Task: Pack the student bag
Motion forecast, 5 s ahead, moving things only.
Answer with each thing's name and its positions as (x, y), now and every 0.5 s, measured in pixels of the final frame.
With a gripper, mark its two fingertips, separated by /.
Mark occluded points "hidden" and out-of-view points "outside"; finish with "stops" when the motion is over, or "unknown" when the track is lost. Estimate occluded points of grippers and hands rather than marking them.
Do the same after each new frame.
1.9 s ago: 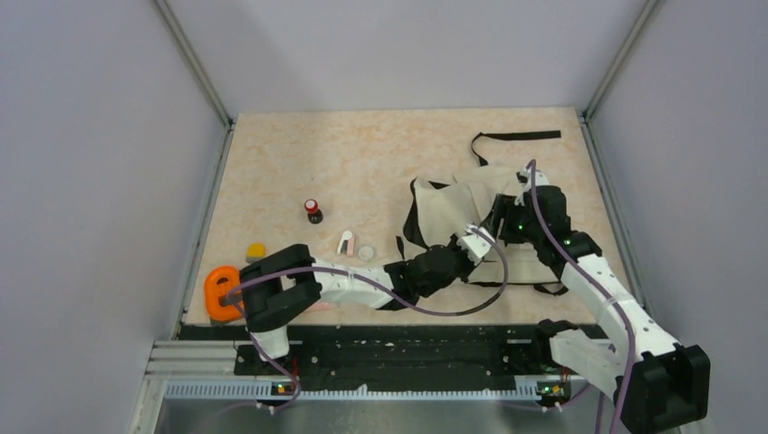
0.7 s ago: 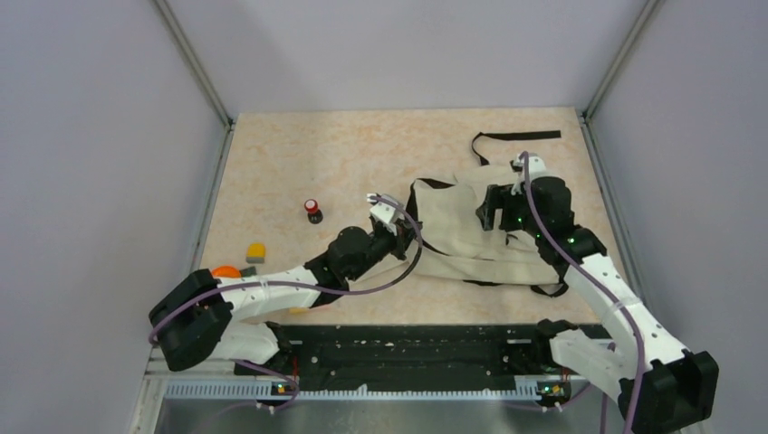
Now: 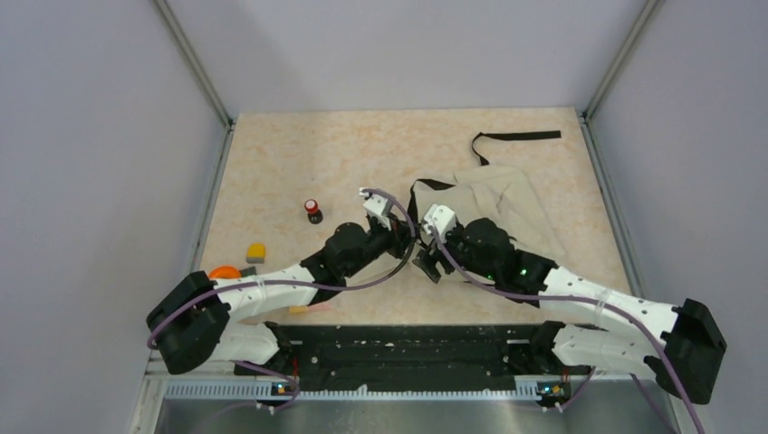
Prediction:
cream backpack with black straps: (486, 227) (488, 227) (488, 228) (490, 230) (486, 234) (482, 237) (482, 238) (482, 241) (478, 258) (478, 264) (474, 269)
pink and yellow highlighter: (313, 308) (313, 308) (316, 320) (331, 335) (331, 336) (331, 336) (331, 336) (331, 336) hidden hidden hidden
robot's left gripper: (420, 226)/(420, 226) (416, 220)/(416, 220) (406, 171)/(406, 171) (407, 170)/(407, 170) (405, 192)/(405, 192) (401, 196)/(401, 196) (401, 197)/(401, 197) (402, 195)/(402, 195) (419, 201)/(419, 201) (422, 203)/(422, 203) (425, 201)/(425, 201)
robot's right gripper: (414, 258)/(430, 233) (426, 237)/(427, 236) (451, 228)/(452, 227) (453, 238)/(459, 232) (412, 230)/(442, 209) (411, 225)/(439, 210) (399, 221)/(422, 210) (420, 223)/(421, 223) (433, 248)/(433, 248) (435, 254)/(436, 253) (436, 255)/(436, 254)

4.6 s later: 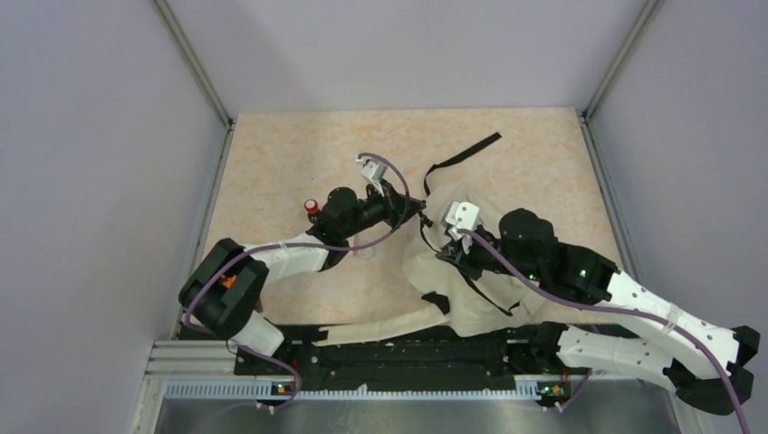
cream backpack with black straps: (478, 265) (473, 271) (467, 268) (464, 267) (464, 267) (477, 252) (501, 223) (502, 210) (503, 208) (468, 221) (469, 222)
robot's left gripper: (423, 203)/(423, 203) (423, 196)/(423, 196) (384, 178)/(399, 183) (382, 215)/(408, 223) (374, 258)/(401, 257) (425, 231)/(425, 231) (484, 171)/(484, 171) (481, 143)/(481, 143) (468, 136)/(468, 136) (431, 151)/(435, 153) (380, 155)/(405, 157)
robot's right gripper: (436, 254)/(436, 253) (430, 255)/(430, 254) (427, 225)/(433, 216) (454, 213)/(483, 204) (444, 239)/(466, 231) (479, 214)/(479, 213) (533, 185)/(533, 185) (548, 179)/(549, 179) (550, 173)/(551, 173) (485, 186)/(486, 186) (466, 159)/(498, 160)

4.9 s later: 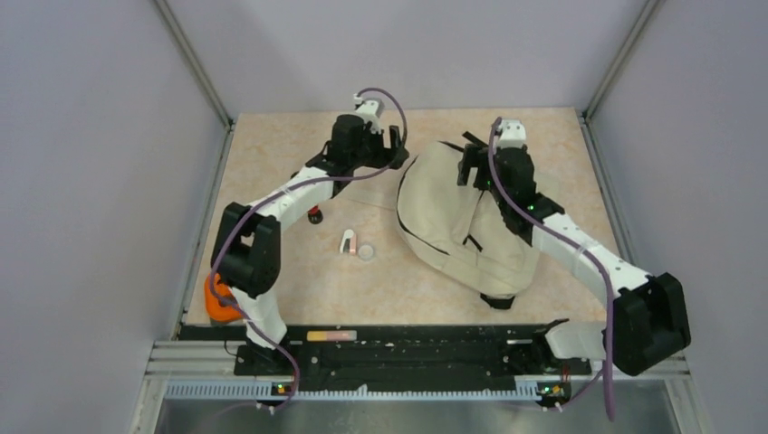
robot's left gripper: (382, 150)/(408, 154) (390, 214)/(413, 209) (407, 194)/(407, 194) (393, 153)/(411, 155) (369, 182)/(389, 184) (375, 208)/(391, 208) (376, 210)/(392, 210) (383, 218)/(400, 220) (398, 213)/(412, 216) (411, 213)/(411, 213) (410, 212)/(410, 212)
robot's right gripper: (462, 163)/(494, 163) (501, 165)/(529, 170) (499, 193)/(522, 201) (493, 202)/(521, 208) (460, 202)/(486, 200) (408, 215)/(430, 211) (412, 216)/(423, 214) (419, 215)/(419, 215) (422, 211)/(422, 211) (425, 210)/(426, 210) (443, 204)/(443, 204)

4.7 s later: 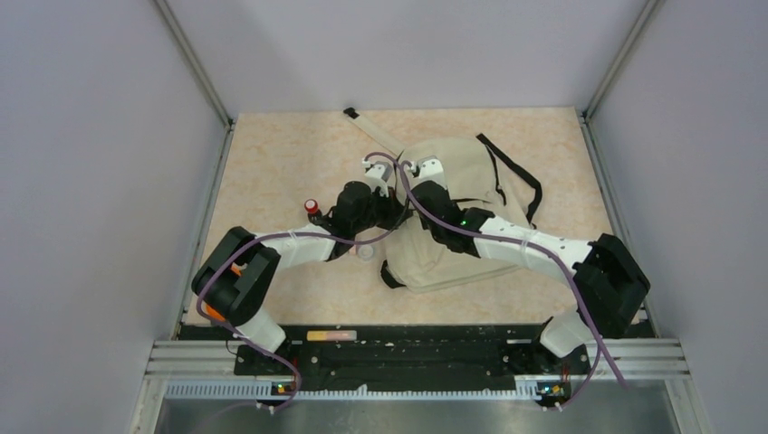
cream backpack with black straps: (455, 217) (452, 219) (449, 221) (448, 222) (448, 222) (448, 222) (448, 222) (448, 223) (445, 225) (441, 227) (438, 227)
robot's left gripper: (411, 213)/(411, 213) (407, 212)/(407, 212) (400, 218)/(400, 218) (394, 218)/(402, 221) (413, 190)/(431, 206) (423, 197)/(437, 213) (430, 206)/(430, 206) (430, 207)/(430, 207) (424, 211)/(424, 211) (420, 211)/(420, 211) (411, 205)/(411, 205)
robot's right gripper: (430, 207)/(430, 206) (470, 197)/(470, 197) (506, 203)/(506, 203) (496, 204)/(506, 204) (480, 204)/(510, 204) (480, 210)/(505, 213) (475, 214)/(492, 215) (482, 210)/(482, 210) (499, 205)/(499, 205) (486, 203)/(500, 205) (443, 227)/(474, 226)

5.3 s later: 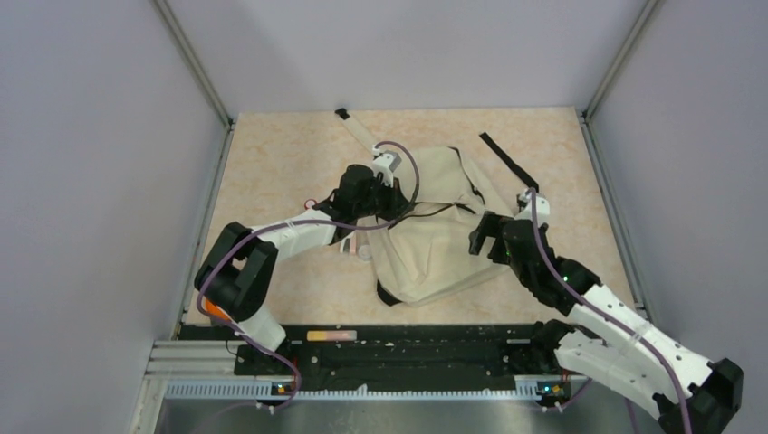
cream backpack with black straps: (438, 227) (438, 227) (449, 223) (461, 223) (462, 224) (461, 224) stops
robot's left gripper: (412, 206)/(412, 206) (413, 207)/(413, 207) (430, 211)/(430, 211) (455, 215)/(455, 215) (445, 215)/(445, 215) (442, 215)/(442, 215) (439, 215)/(439, 215) (434, 213)/(434, 213) (417, 212)/(433, 212) (352, 219)/(379, 220) (331, 243)/(357, 243)
robot's right gripper: (472, 234)/(507, 240) (483, 249)/(513, 261) (512, 220)/(512, 221) (513, 171)/(533, 176) (468, 184)/(495, 183) (448, 217)/(473, 210) (468, 199)/(478, 196) stops

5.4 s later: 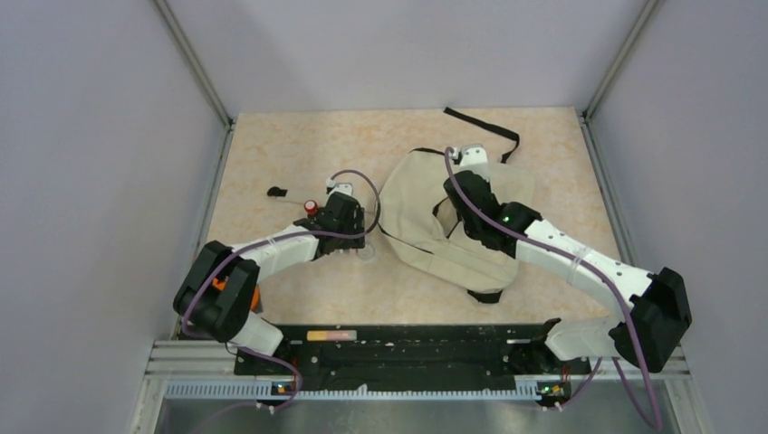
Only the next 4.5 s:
small white and pink stapler: (348, 242) (348, 242) hidden (448, 211) hidden (455, 218) stops
robot's left gripper: (335, 239)/(359, 239) (340, 237)/(353, 238) (374, 217)/(386, 221) (442, 202)/(451, 206) (457, 204)/(472, 210) (419, 196)/(440, 207) (347, 235)/(374, 239) (341, 251)/(362, 254) (347, 248)/(365, 251) (356, 246)/(361, 247)

